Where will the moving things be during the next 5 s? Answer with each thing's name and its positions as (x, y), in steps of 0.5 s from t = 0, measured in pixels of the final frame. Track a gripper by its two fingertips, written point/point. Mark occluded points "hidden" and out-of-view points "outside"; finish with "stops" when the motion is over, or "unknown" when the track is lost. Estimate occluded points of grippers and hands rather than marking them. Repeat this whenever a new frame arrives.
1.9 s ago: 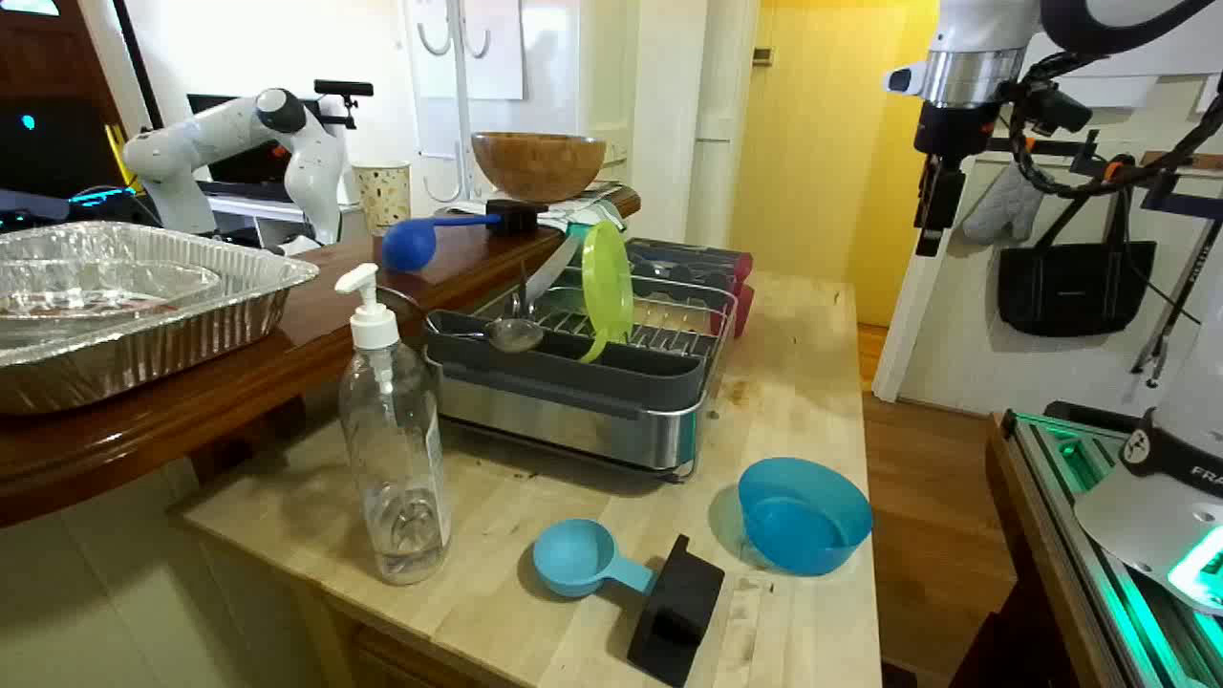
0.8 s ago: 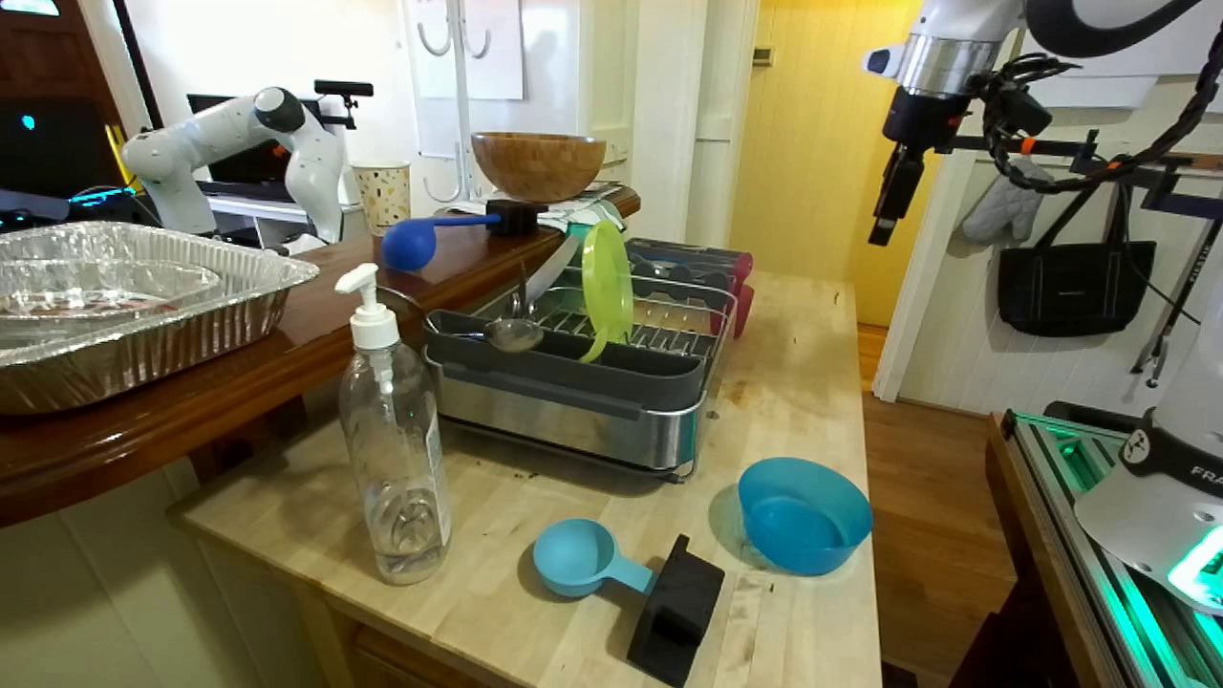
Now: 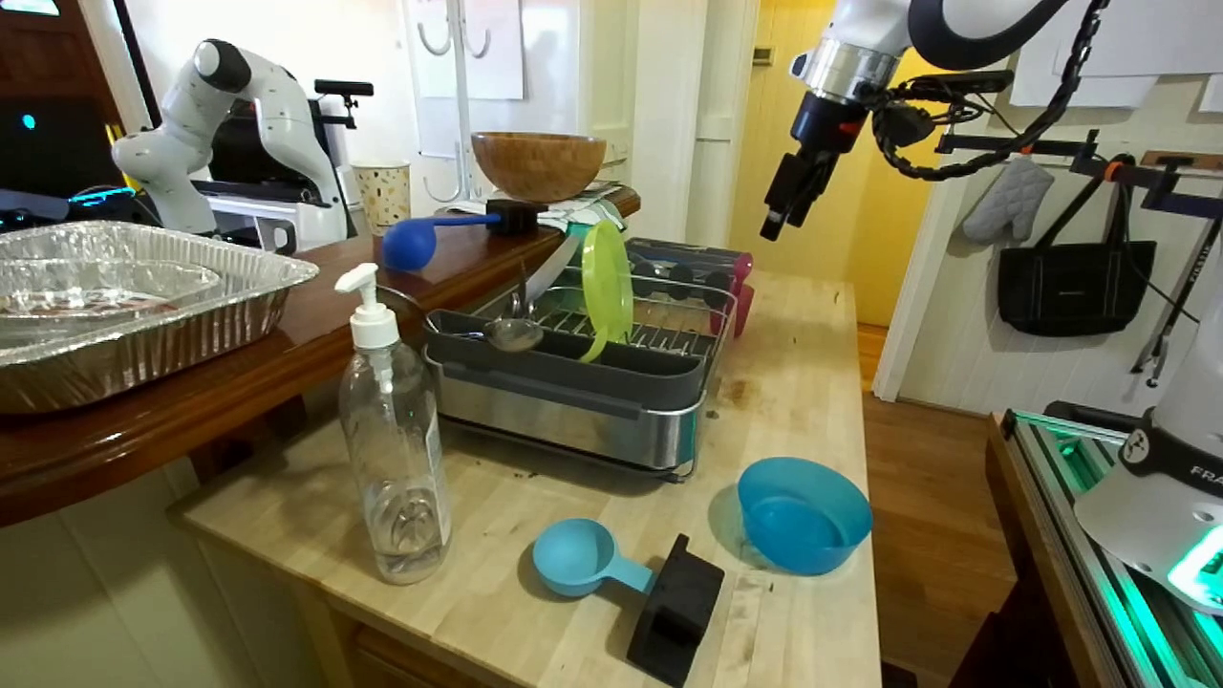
green plastic plate: (608, 285) (608, 285) (608, 285) (608, 285) (608, 285) (608, 285) (610, 283) (612, 279) (621, 246) (630, 212) (701, 193)
gripper: (792, 225)/(770, 239) (789, 222)/(760, 232) (726, 224)/(684, 222) (678, 218)/(631, 205) (647, 206)/(598, 189) (635, 222)/(584, 211) (618, 243)/(585, 240) (609, 244)/(595, 242) (603, 202)/(596, 201) (613, 172)/(606, 171) (681, 154)/(677, 153)

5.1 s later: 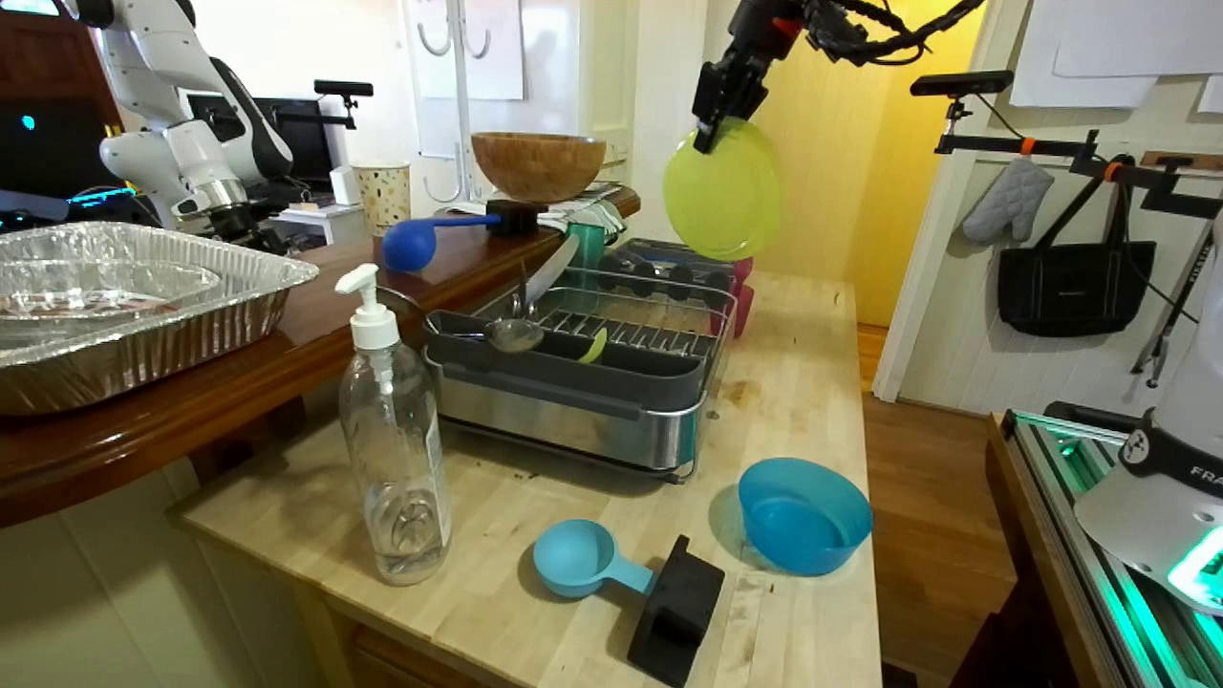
green plastic plate: (722, 189) (792, 191) (841, 207) (864, 226) (858, 245) (839, 265) (819, 278) (811, 285) (804, 293) stops
gripper: (702, 153)/(698, 153) (769, 162)/(767, 163) (818, 186)/(817, 189) (841, 208)/(840, 212) (836, 228)/(835, 232) (818, 246)/(818, 250) (806, 267)/(806, 271) (801, 270)/(802, 273) (800, 272)/(801, 287) (799, 257)/(801, 288) (802, 234)/(800, 263)

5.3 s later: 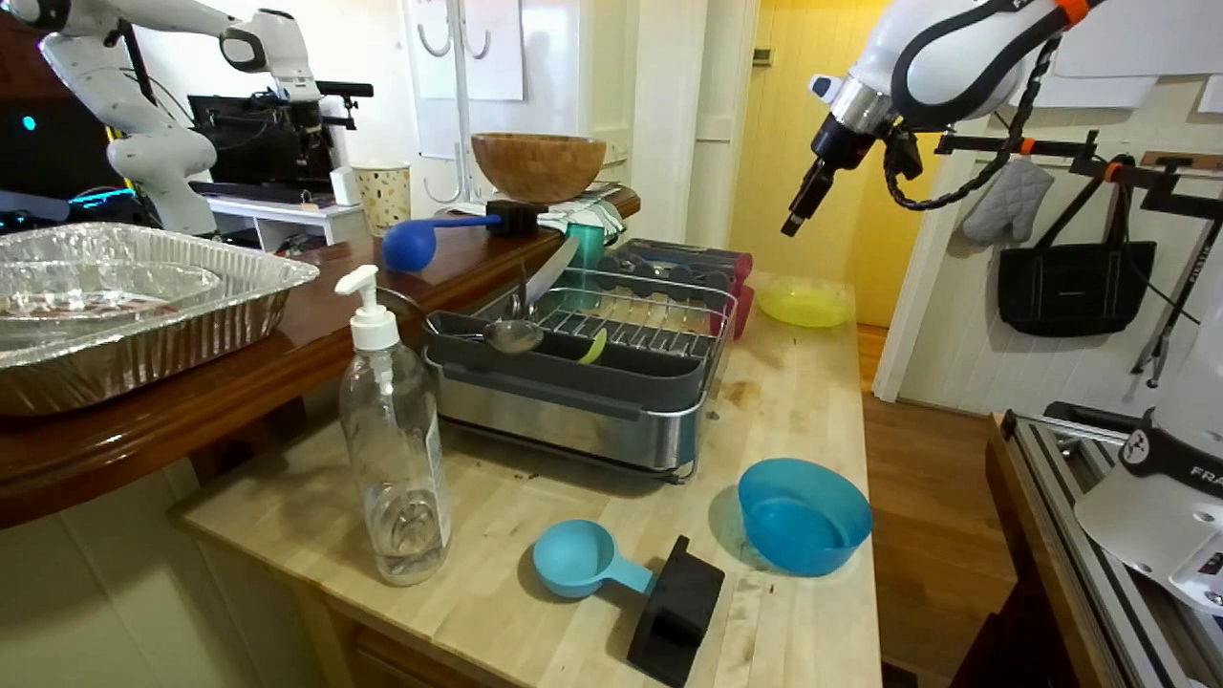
green plastic utensil: (579, 365) (579, 365) (579, 365) (579, 365) (579, 365) (579, 365) (579, 365) (579, 365) (576, 366) (565, 361) (552, 309)
gripper: (793, 212)/(787, 234) (747, 192)/(740, 203) (691, 215)/(688, 221) (657, 257)/(654, 266) (649, 256)/(651, 267) (609, 259)/(641, 284) (597, 309)/(648, 345) (591, 338)/(643, 375) (588, 349)/(608, 365) (585, 338)/(588, 341) (577, 279)/(580, 281)

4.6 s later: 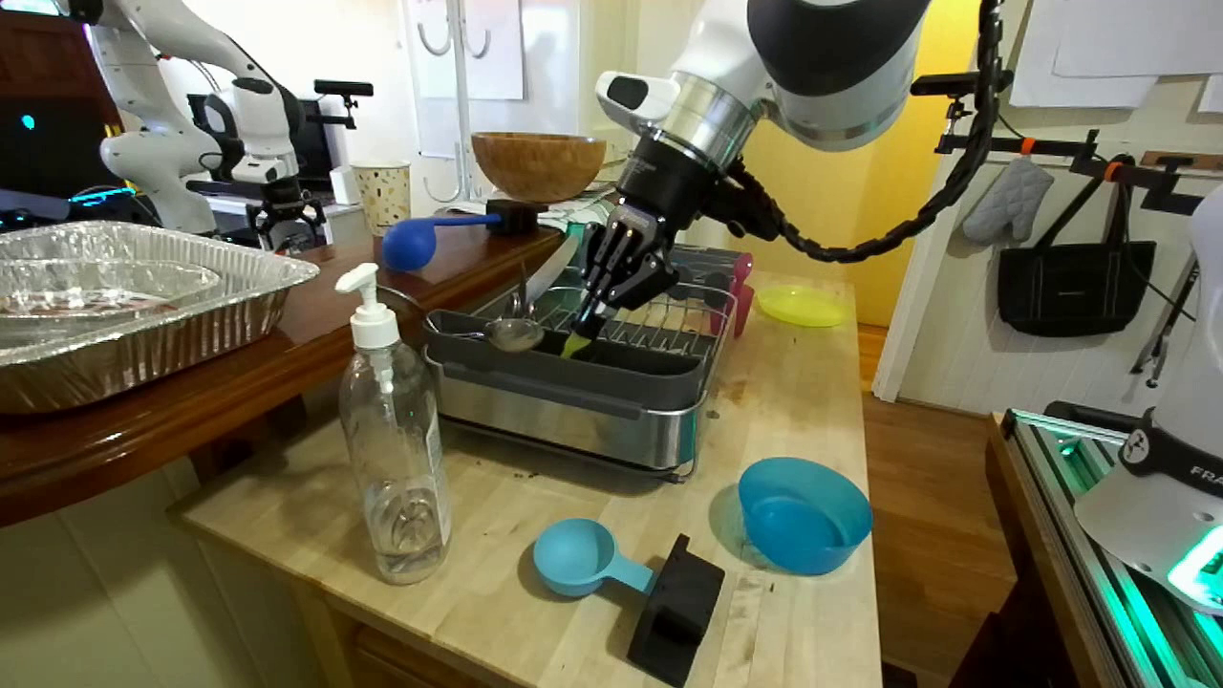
green plastic utensil: (562, 359) (549, 297) (597, 258) (650, 220) (715, 210) (790, 225) (828, 233) (832, 235) (841, 240) (843, 258) (832, 277)
gripper: (582, 331)/(585, 334) (580, 256)/(583, 259) (626, 166)/(630, 168) (682, 153)/(686, 155) (740, 171)/(744, 172) (808, 200)/(811, 201) (844, 208)/(847, 209) (843, 208)/(846, 209) (850, 213)/(853, 214) (858, 231)/(861, 233) (840, 255)/(842, 257)

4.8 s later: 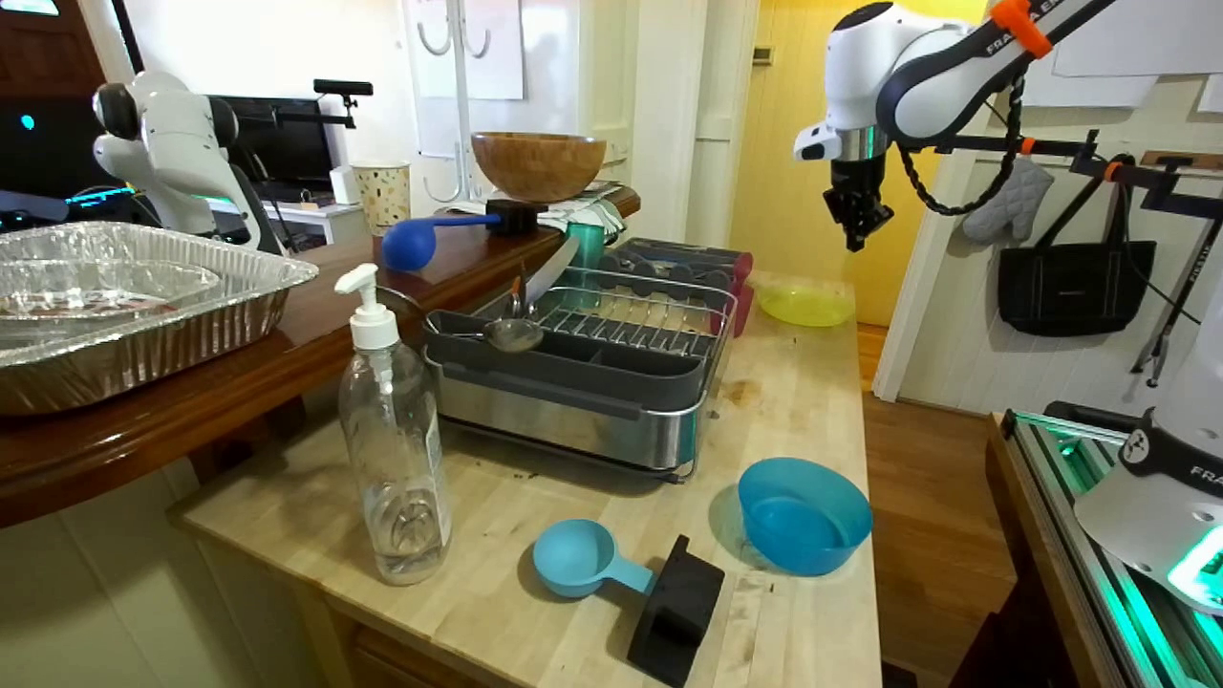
green plastic utensil: (841, 271) (818, 286) (807, 295) (803, 301) stops
gripper: (853, 247)/(856, 248) (824, 266)/(827, 268) (816, 279)/(819, 281) (807, 270)/(823, 285) (798, 259)/(826, 284) (827, 238)/(854, 259) (845, 230)/(864, 254) (845, 232)/(863, 255) (840, 276)/(867, 302) (830, 300)/(865, 334) (826, 305)/(864, 341)

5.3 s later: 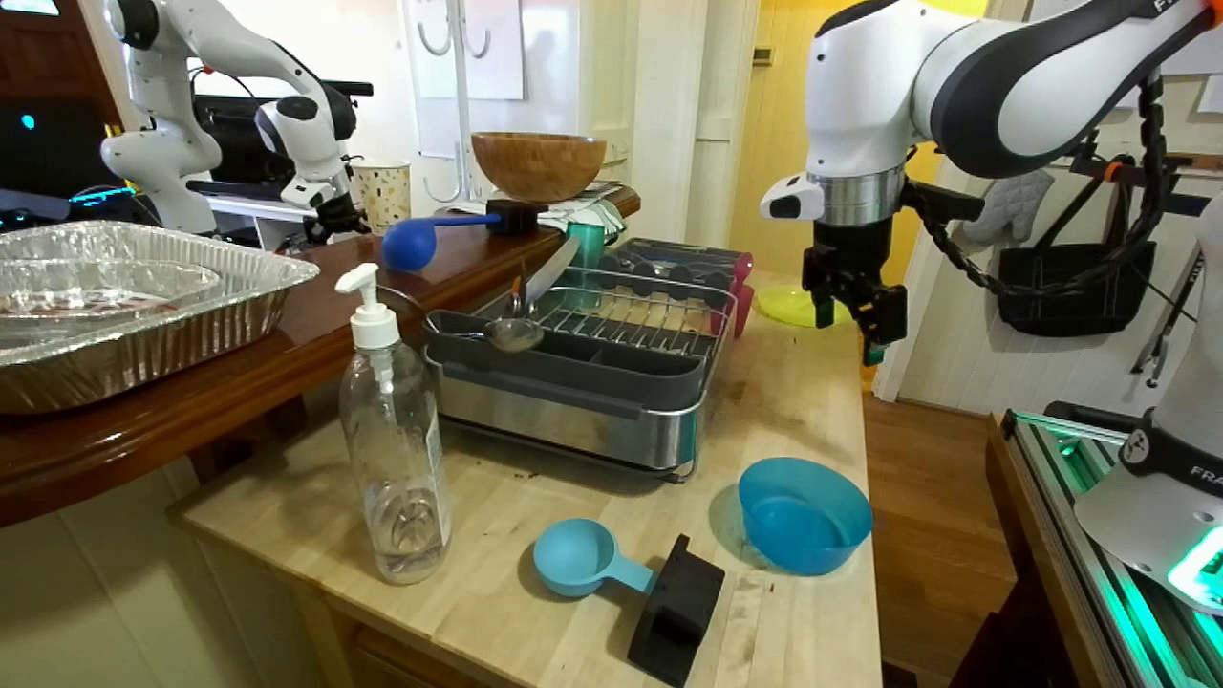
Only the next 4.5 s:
blue plastic bowl: (803, 516) (803, 516) (803, 516) (803, 516) (803, 516) (803, 515) (813, 498) (822, 480) (833, 453) (844, 418)
gripper: (825, 325)/(870, 360) (825, 364)/(877, 400) (813, 387)/(863, 425) (803, 394)/(855, 434) (789, 419)/(845, 464) (787, 455)/(823, 486) (786, 474)/(804, 490) (788, 464)/(791, 467) (795, 423)/(797, 425) (815, 391)/(817, 393)

